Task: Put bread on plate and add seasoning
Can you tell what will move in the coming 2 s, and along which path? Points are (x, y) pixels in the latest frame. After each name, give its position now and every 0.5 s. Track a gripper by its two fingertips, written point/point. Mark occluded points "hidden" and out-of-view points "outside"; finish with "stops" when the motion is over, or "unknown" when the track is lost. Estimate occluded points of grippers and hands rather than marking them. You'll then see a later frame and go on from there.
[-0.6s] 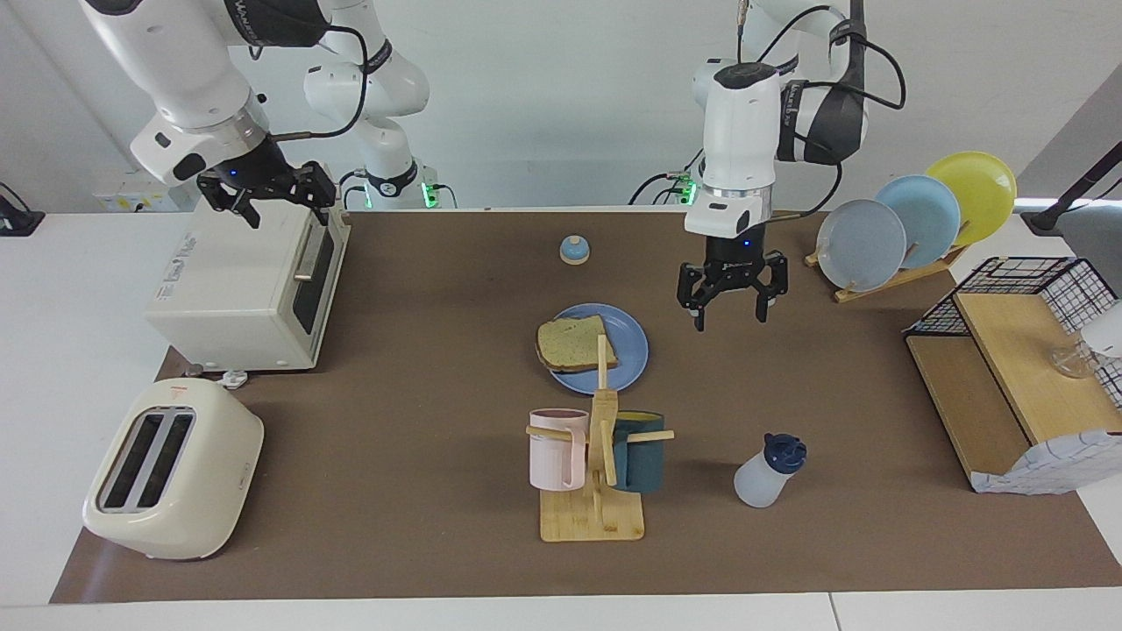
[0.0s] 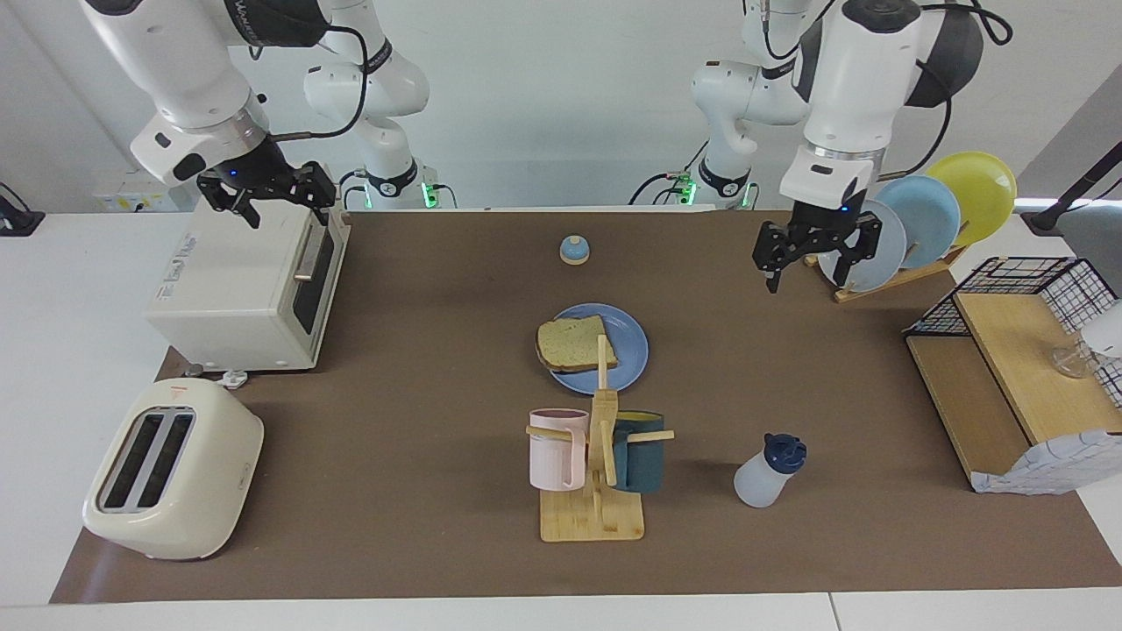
robot's left gripper: (774, 289)/(836, 282) (852, 265)/(916, 262) (863, 250)/(927, 248) (832, 236)/(893, 235) (820, 237)/(877, 235)

